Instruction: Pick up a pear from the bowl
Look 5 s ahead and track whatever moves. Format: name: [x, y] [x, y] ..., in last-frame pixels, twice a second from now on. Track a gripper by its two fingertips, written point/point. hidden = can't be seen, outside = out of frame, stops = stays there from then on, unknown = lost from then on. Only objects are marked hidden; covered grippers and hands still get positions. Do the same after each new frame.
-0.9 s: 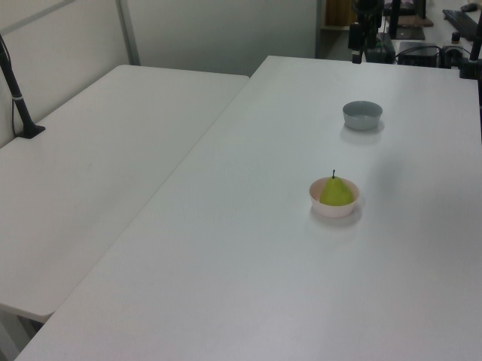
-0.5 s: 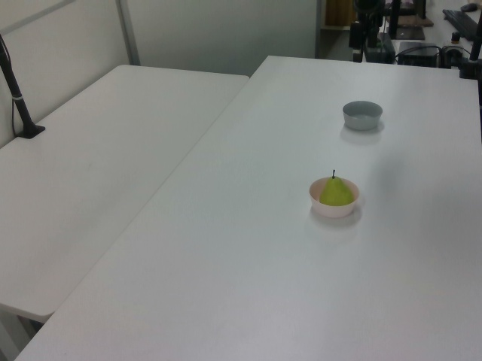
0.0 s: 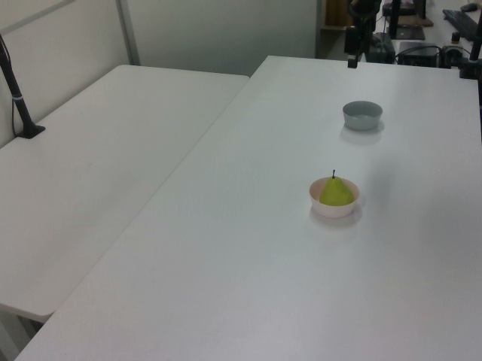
green pear: [336, 194] [336, 194] [336, 194] [336, 194] [335, 193] [334, 173] [340, 128] [350, 97] [346, 113] [342, 136] [340, 147]
gripper: [364, 54]/[353, 68] [337, 102]/[335, 119] [329, 159]/[331, 180] [336, 177]/[343, 199] [335, 187]/[340, 205] [334, 179]/[339, 195] [341, 116]/[345, 129] [351, 93]/[352, 103] [344, 108]/[344, 119] [346, 131]/[348, 142] [342, 142]/[344, 153]

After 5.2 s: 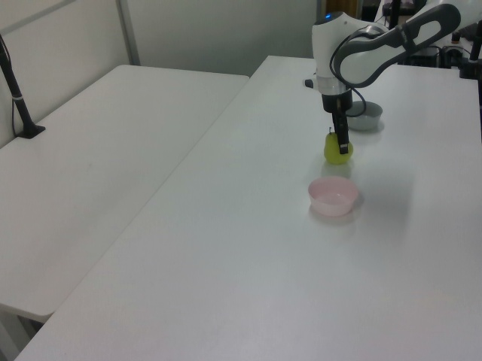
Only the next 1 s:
gripper: [341, 140]/[344, 153] [339, 129]/[341, 145] [346, 78]/[342, 94]

